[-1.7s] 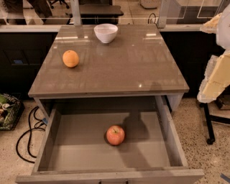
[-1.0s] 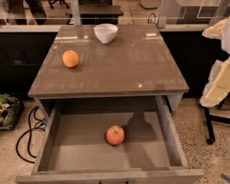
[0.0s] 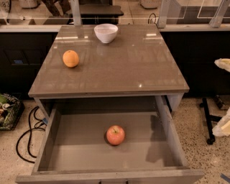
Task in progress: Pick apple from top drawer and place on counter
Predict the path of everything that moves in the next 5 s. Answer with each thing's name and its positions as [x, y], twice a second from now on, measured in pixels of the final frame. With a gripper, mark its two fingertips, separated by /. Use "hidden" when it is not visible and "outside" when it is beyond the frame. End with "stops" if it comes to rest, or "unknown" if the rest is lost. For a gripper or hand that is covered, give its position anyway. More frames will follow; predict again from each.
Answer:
robot gripper: [215, 62]/[213, 132] [198, 78]/[194, 144] [186, 89]/[181, 150] [177, 97]/[171, 153] [168, 105]/[162, 156] [154, 111]/[147, 158] [145, 114]/[138, 160] [140, 114]/[133, 159] [134, 114]/[126, 158] [128, 114]/[120, 157] [125, 114]/[117, 157]

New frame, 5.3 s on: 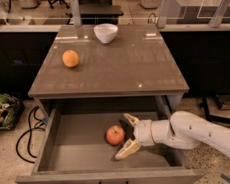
red apple: [116, 135] [116, 135] [114, 136] [111, 137] [111, 137] [111, 136] [112, 134] [117, 131] [121, 127] [123, 119] [124, 111]
robot gripper: [124, 115]/[116, 157] [120, 117]/[113, 154] [114, 121]/[109, 149] [108, 125]/[105, 146] [107, 125]/[104, 147] [108, 124]/[105, 146] [109, 121]/[106, 145] [113, 118]/[110, 142] [118, 114]/[115, 138] [119, 104]/[114, 131] [121, 95]/[114, 124]

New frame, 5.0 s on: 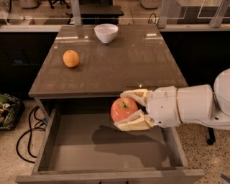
red apple: [124, 111] [126, 92] [129, 72] [128, 70] [131, 63] [135, 56] [137, 53] [134, 50] [131, 51] [129, 52] [128, 52]
robot gripper: [121, 95]/[114, 124] [123, 75]/[114, 103] [128, 56]/[116, 81] [128, 54]/[115, 79] [131, 49]/[119, 69] [136, 44]/[124, 59] [138, 43]/[127, 56] [135, 41]/[125, 52] [133, 42]/[123, 53] [131, 43]/[121, 54] [130, 43]/[120, 55]

